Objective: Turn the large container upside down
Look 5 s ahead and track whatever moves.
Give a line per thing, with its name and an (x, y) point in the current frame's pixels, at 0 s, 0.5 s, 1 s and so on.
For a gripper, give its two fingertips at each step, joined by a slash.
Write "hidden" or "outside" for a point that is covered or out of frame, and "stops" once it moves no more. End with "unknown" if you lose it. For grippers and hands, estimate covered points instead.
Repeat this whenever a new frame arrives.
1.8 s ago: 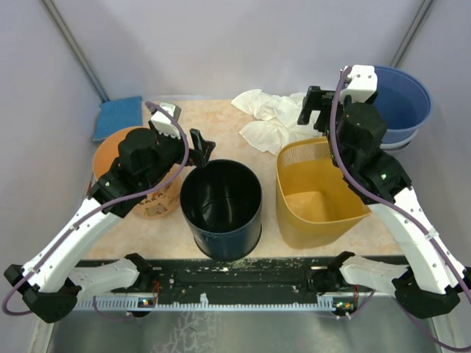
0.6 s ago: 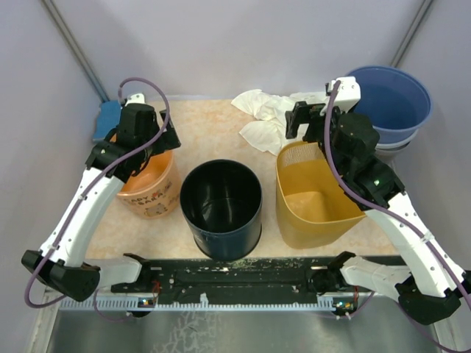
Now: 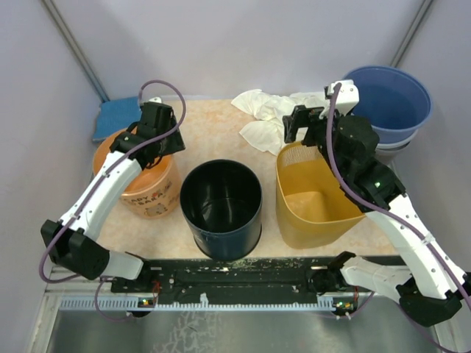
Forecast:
orange printed bucket: (142, 176) (168, 151) (203, 137) (218, 143) (218, 150) (217, 151) (215, 151) (215, 150) (219, 151) (208, 146) (196, 142)
robot's left gripper: (165, 148)/(180, 143) (188, 129)/(188, 129) (208, 99)/(208, 99) (191, 126)/(191, 126) (187, 141)/(192, 133) (172, 139)/(185, 132) (180, 133)/(182, 132) (180, 134)/(185, 132) (190, 134)/(190, 134) (165, 142)/(165, 142) (153, 146)/(153, 146)
robot's right gripper: (285, 116)/(317, 113) (288, 117)/(321, 113) (289, 117)/(322, 114) (288, 123)/(320, 119) (286, 125)/(318, 121) (285, 125)/(317, 121) stops

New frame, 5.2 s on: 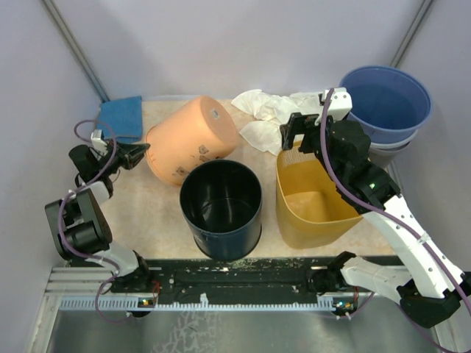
orange printed bucket: (192, 140) (185, 139) (184, 150) (184, 150) (187, 141) (198, 109) (198, 101) stops
large dark blue bin: (222, 210) (222, 210) (222, 210) (222, 210) (222, 210) (222, 210) (222, 210) (222, 210) (222, 210) (211, 205) (187, 195)
yellow slotted basket: (321, 193) (321, 193) (321, 193) (321, 193) (321, 193) (321, 193) (321, 193) (324, 192) (329, 190) stops
blue bucket: (381, 110) (381, 110) (381, 110) (381, 110) (381, 110) (381, 110) (382, 110) (383, 109) (388, 108) (392, 107) (392, 107)
light grey bucket: (372, 124) (372, 124) (372, 124) (372, 124) (372, 124) (372, 124) (372, 124) (373, 123) (378, 122) stops
robot's left gripper: (150, 148)/(150, 147) (144, 154)/(144, 152) (146, 178)/(150, 163) (145, 162)/(160, 152) (174, 176)/(191, 168) (186, 112)/(202, 105) (180, 130)/(201, 134) (226, 167)/(247, 179) (248, 193)/(267, 208) (247, 193)/(252, 195) (197, 162)/(213, 164)
robot's right gripper: (282, 126)/(313, 122) (282, 126)/(313, 122) (282, 126)/(313, 123) (280, 126)/(310, 122) (273, 130)/(303, 125) (283, 145)/(313, 139) (286, 163)/(313, 149) (279, 188)/(305, 176) (287, 174)/(317, 170) (288, 171)/(318, 168) (286, 168)/(316, 165)

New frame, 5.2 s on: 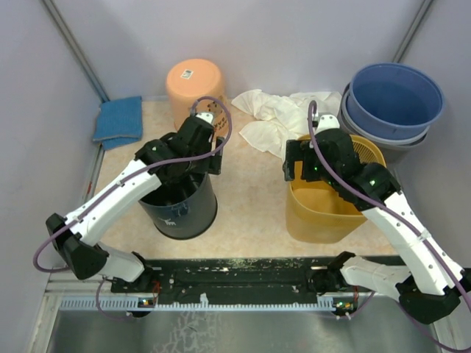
large dark blue bin: (175, 190) (174, 188) (211, 164) (205, 164) (200, 167) (203, 170) (202, 170) (213, 163) (237, 150) (225, 167) (213, 176)
robot's left gripper: (195, 161)/(219, 165) (209, 170)/(209, 170) (226, 146)/(226, 146) (193, 140)/(193, 140) (173, 165)/(176, 158) (171, 168)/(176, 161) (170, 169)/(178, 160) (169, 171)/(181, 159) (154, 166)/(170, 154) (138, 151)/(156, 139) (193, 122)/(218, 125)
robot's right gripper: (285, 166)/(315, 163) (285, 162)/(316, 159) (289, 158)/(320, 155) (285, 146)/(315, 141) (230, 124)/(255, 116) (221, 147)/(242, 141) (225, 152)/(234, 151) (236, 148)/(236, 148) (238, 132)/(239, 132) (195, 163)/(208, 152) (242, 124)/(266, 114)

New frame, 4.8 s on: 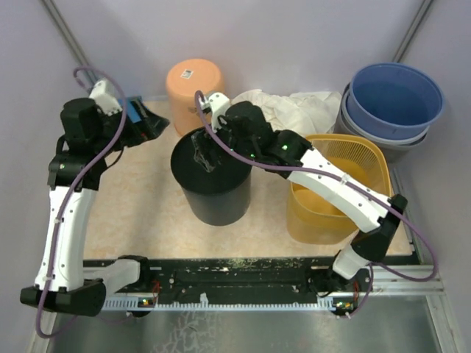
large dark blue bin: (213, 176) (213, 176) (204, 173) (156, 171) (109, 176) (93, 180) stops
yellow slotted basket: (334, 190) (334, 190) (334, 190) (334, 190) (336, 188) (310, 184) (238, 181) (230, 188) (235, 192) (235, 191) (231, 177)
robot's left gripper: (147, 128)/(168, 121) (236, 142)/(263, 153) (238, 162)/(248, 166) (167, 159)/(179, 157) (123, 158)/(137, 150) (107, 148)/(132, 137) (137, 139)/(157, 131) (179, 147)/(197, 143) (177, 165)/(199, 161) (182, 178)/(203, 174) (189, 171)/(206, 164)
robot's right gripper: (197, 156)/(217, 139) (295, 114)/(326, 111) (343, 127)/(378, 131) (284, 151)/(312, 146) (282, 177)/(295, 175) (268, 172)/(269, 172) (216, 157)/(217, 157) (260, 166)/(264, 170) (272, 176)/(284, 179) (283, 183)/(284, 184) (282, 183)/(283, 183)

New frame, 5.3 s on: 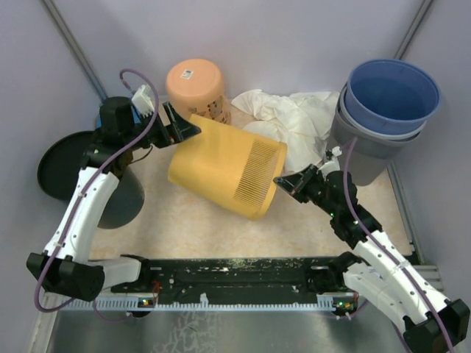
yellow slotted basket: (227, 167) (228, 161) (232, 159) (227, 157) (198, 154) (171, 153) (170, 153) (162, 147) (156, 142) stops
blue bucket: (389, 103) (389, 103) (389, 103) (389, 103) (389, 103) (389, 103) (389, 103) (389, 103) (394, 107) (397, 110) (394, 104)
grey slotted basket: (368, 136) (368, 136) (368, 136) (368, 136) (368, 136) (368, 136) (368, 136) (368, 136) (371, 139) (369, 143) (359, 145)
robot's left gripper: (186, 136)/(202, 131) (213, 130)/(222, 130) (220, 145)/(231, 144) (200, 131)/(216, 136) (194, 133)/(211, 137) (203, 159)/(221, 168) (214, 174)/(234, 185) (200, 156)/(222, 163) (199, 146)/(220, 151) (208, 133)/(228, 137) (215, 131)/(234, 134)
robot's right gripper: (275, 180)/(276, 180) (265, 195)/(266, 195) (269, 190)/(275, 195) (279, 170)/(290, 176) (221, 159)/(232, 165) (271, 156)/(288, 158) (342, 92)/(369, 93) (344, 92)/(369, 92) (351, 97)/(353, 97) (361, 92)/(362, 92) (385, 84)/(387, 84)

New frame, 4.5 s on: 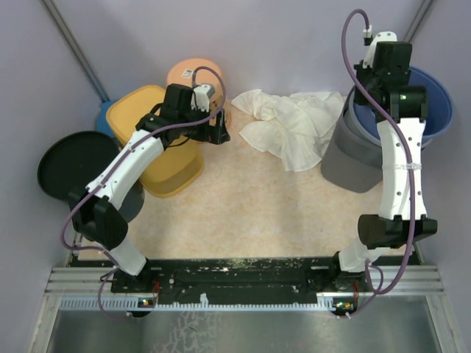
blue bucket: (397, 110) (394, 104) (388, 104) (377, 114) (379, 113) (378, 112) (380, 111) (380, 111) (377, 110) (372, 113) (367, 120)
light grey bucket: (383, 125) (378, 120) (371, 118) (364, 127) (365, 126) (364, 126) (366, 126) (366, 126) (364, 126) (360, 128) (352, 138)
grey slotted basket: (369, 143) (359, 145) (351, 147) (348, 150) (346, 152) (345, 152) (344, 152) (344, 152) (344, 153) (340, 156) (329, 165)
robot's left gripper: (208, 133)/(228, 137) (215, 131)/(234, 134) (253, 116)/(270, 123) (296, 129)/(304, 124) (319, 125)/(323, 120) (328, 131)/(332, 127) (333, 129)/(334, 128) (334, 130)/(334, 129) (331, 131)/(331, 130) (321, 135)/(322, 135) (298, 122)/(300, 118)
robot's right gripper: (360, 92)/(362, 92) (385, 84)/(387, 84) (344, 100)/(345, 99) (342, 110)/(343, 110) (342, 111)/(343, 110) (339, 112)/(340, 111) (341, 113)/(342, 112) (341, 114)/(342, 113) (339, 117)/(340, 116) (332, 124)/(333, 123) (336, 130)/(337, 129)

